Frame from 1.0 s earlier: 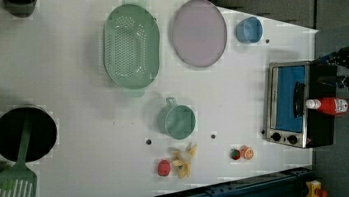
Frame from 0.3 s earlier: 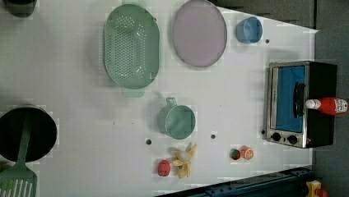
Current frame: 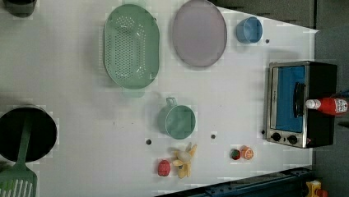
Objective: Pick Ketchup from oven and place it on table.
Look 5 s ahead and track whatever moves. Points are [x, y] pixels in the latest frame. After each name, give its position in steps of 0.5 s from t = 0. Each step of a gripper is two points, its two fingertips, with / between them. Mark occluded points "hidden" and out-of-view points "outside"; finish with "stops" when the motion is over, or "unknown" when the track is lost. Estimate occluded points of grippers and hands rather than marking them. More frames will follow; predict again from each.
red ketchup bottle: [329, 106] [329, 106] [329, 106] [329, 106] [329, 106] [330, 106] hidden hidden [238, 106] [232, 92] [226, 93]
robot gripper: outside outside outside outside [343, 97]/[339, 117] [337, 98]/[335, 114] outside outside [231, 93]/[244, 106] [226, 84]/[239, 101] [237, 72]/[248, 91]

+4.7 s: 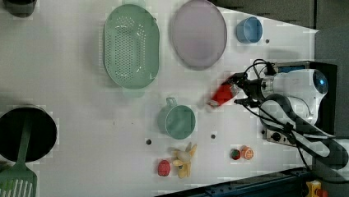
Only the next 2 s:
robot gripper: [222, 84]/[234, 102] [248, 64]/[258, 83] [273, 67]/[284, 88] [298, 70]/[309, 93] [322, 72]/[334, 98]

